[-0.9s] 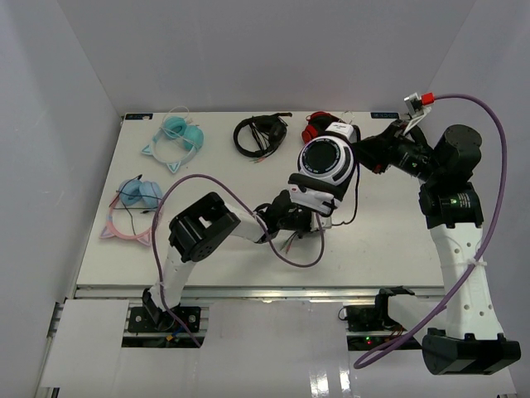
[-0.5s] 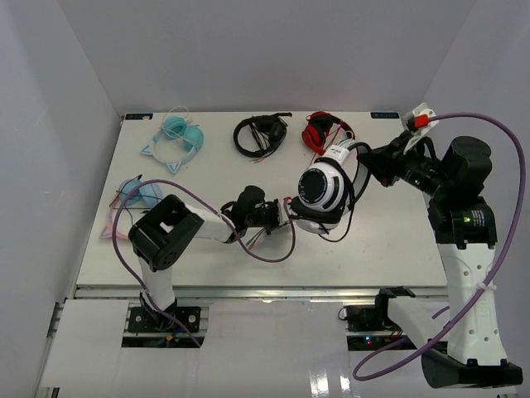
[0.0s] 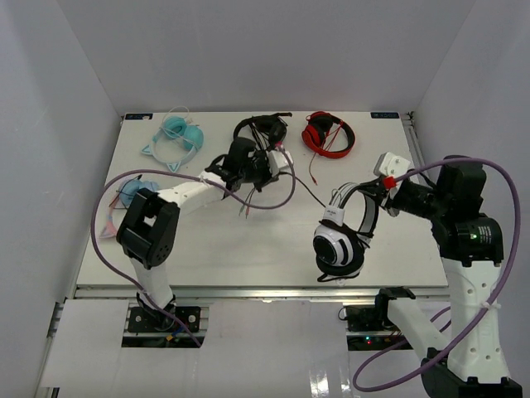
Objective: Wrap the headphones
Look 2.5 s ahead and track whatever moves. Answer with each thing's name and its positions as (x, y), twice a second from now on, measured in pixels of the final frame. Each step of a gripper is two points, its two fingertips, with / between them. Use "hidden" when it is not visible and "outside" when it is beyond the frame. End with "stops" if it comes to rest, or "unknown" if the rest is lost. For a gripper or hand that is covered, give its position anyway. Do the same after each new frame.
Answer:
white and black headphones: (344, 231) (331, 216) (310, 166) (302, 186) (294, 195) (291, 197)
robot's left gripper: (278, 179)/(278, 179) (284, 186)/(284, 186) (307, 205)/(307, 205) (310, 227)/(311, 227) (293, 238)/(302, 243) (270, 216)/(289, 234)
robot's right gripper: (357, 185)/(357, 185) (355, 186)/(355, 186) (345, 152)/(345, 152) (331, 183)/(331, 183) (318, 195)/(320, 196) (319, 180)/(342, 177)

